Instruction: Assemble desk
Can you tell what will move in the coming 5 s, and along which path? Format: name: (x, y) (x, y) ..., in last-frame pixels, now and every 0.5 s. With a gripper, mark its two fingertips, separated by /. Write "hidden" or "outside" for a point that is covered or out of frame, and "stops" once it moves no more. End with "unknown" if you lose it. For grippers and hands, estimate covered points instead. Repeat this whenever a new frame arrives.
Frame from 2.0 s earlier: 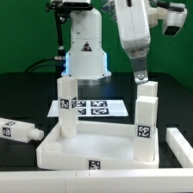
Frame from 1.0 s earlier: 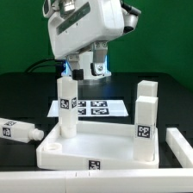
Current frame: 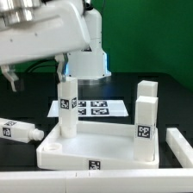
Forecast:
gripper: (22, 88)/(56, 82) (22, 88)/(56, 82) (22, 88)/(56, 83) (5, 97)/(39, 88) outside/(29, 98) outside/(23, 103) outside/(18, 103) outside/(22, 117) (3, 126)/(19, 119) (8, 124)/(9, 124) (10, 120)/(11, 120)

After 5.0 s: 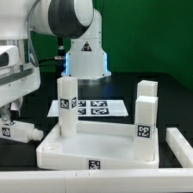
white desk leg: (15, 131) (15, 131) (16, 130) (17, 129) (14, 113) (11, 107) (13, 107) (19, 108) (27, 111) (35, 113) (36, 114)
gripper: (10, 120)/(11, 120) (7, 126)/(24, 117) (5, 134)/(24, 123) (7, 132)/(18, 124) (7, 110)/(7, 105) (12, 111)/(7, 106) (8, 108)/(0, 104) (21, 109)/(12, 106) (35, 112)/(26, 108) (41, 114)/(32, 110) (34, 108)/(22, 95)

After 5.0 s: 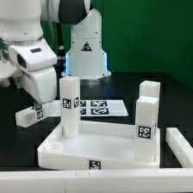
white desk leg: (36, 114) (36, 114) (36, 114) (36, 114) (36, 114) (36, 114) (36, 114) (36, 114) (41, 113) (46, 112) (47, 111)
gripper: (34, 108)/(22, 95) (26, 106)/(27, 92) (11, 105)/(29, 93) (14, 104)/(38, 94) (11, 108)/(39, 103) (18, 107)/(43, 107) (23, 107)/(44, 107) (28, 107)/(48, 108) (33, 111)/(54, 110) (35, 115)/(56, 112) (40, 114)/(50, 113)

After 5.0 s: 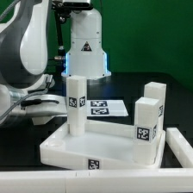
white desk leg: (47, 111) (39, 88) (35, 89) (32, 89) (36, 89) (36, 92) (47, 95) (54, 106) (57, 113) (57, 115) (57, 116)
gripper: (40, 114)/(50, 113) (32, 92)/(43, 88) (25, 95)/(38, 91) (25, 86)/(39, 83) (26, 78)/(44, 78) (34, 86)/(50, 86) (40, 88)/(56, 87) (44, 96)/(61, 96) (48, 103)/(65, 103) (49, 108)/(65, 108) (38, 108)/(75, 108)

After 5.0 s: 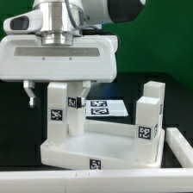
white desk leg: (57, 116) (58, 116) (60, 115) (58, 113) (61, 114) (65, 116) (67, 117) (68, 117) (68, 117) (69, 119) (71, 122)
white desk top with attached legs: (105, 145) (105, 145) (105, 145) (105, 144) (109, 144) (111, 144) (111, 144) (111, 144) (111, 144) (112, 144) (114, 144)
gripper: (38, 108)/(75, 108) (44, 106)/(82, 103) (49, 110)/(86, 105) (48, 106)/(77, 102) (56, 105)/(71, 104) (61, 109)/(70, 110) (66, 110)/(70, 113) (59, 102)/(84, 103) (49, 102)/(85, 98) (52, 104)/(79, 99) (59, 106)/(75, 105)

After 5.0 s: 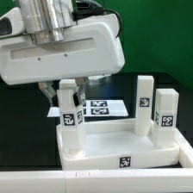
white desk leg: (71, 122) (96, 125) (99, 127) (104, 127) (103, 127) (106, 127) (115, 126) (121, 128) (124, 128) (125, 128) (127, 129)
white desk top with attached legs: (114, 144) (104, 142) (99, 143) (99, 143) (100, 143) (102, 143) (113, 142) stops
gripper: (59, 106)/(75, 105) (86, 108)/(93, 111) (85, 108)/(104, 112) (81, 110)/(118, 107) (82, 117)/(123, 109) (95, 114)/(113, 112) (107, 112)/(121, 113) (116, 113)/(126, 116) (104, 115)/(141, 115) (105, 118)/(146, 112) (116, 117)/(136, 113)

